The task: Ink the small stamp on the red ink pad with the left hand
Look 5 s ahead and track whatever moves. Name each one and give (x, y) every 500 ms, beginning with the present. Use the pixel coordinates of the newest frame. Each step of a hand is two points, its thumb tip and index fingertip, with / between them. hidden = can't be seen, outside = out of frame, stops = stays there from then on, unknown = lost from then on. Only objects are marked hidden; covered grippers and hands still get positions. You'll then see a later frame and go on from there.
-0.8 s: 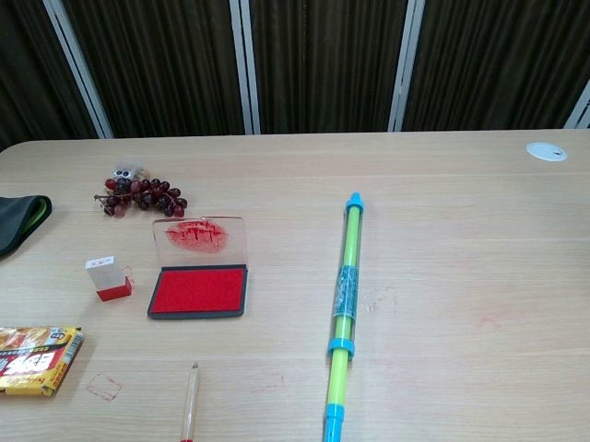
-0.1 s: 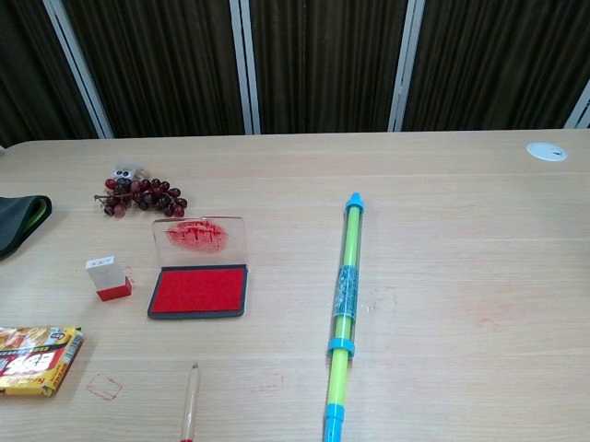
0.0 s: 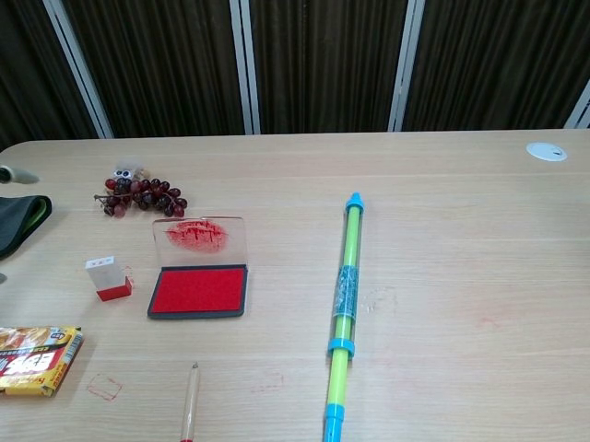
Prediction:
small white and red stamp: (109, 279) (109, 279) (109, 279) (110, 279) (110, 280) (110, 276) (144, 255) (183, 269) (187, 280) (186, 282) (159, 237)
left robot hand: (6, 278)/(38, 180) (80, 279)/(99, 230) (95, 278)/(109, 241) (100, 280)/(110, 252) (101, 280)/(108, 259) (101, 271)/(103, 256) (135, 249)/(138, 235) (175, 262)/(181, 249) (180, 275)/(185, 262) (179, 277)/(184, 264) (149, 229)/(153, 215)

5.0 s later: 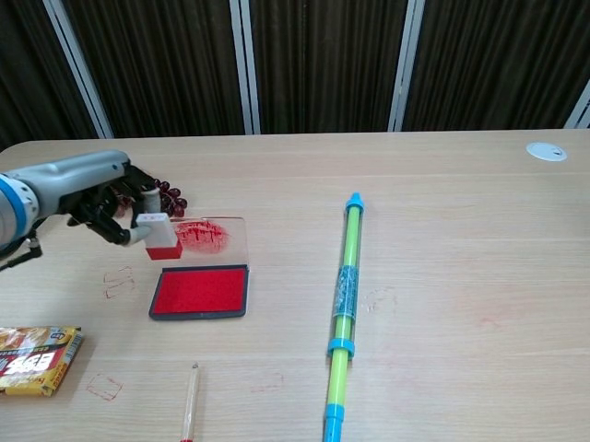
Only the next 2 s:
small white and red stamp: (159, 237) (122, 262) (103, 281) (107, 286) (107, 286)
left robot hand: (149, 229)/(153, 215) (112, 255)/(116, 241) (89, 284)/(102, 249) (53, 261)/(73, 188) (0, 193)/(10, 114)

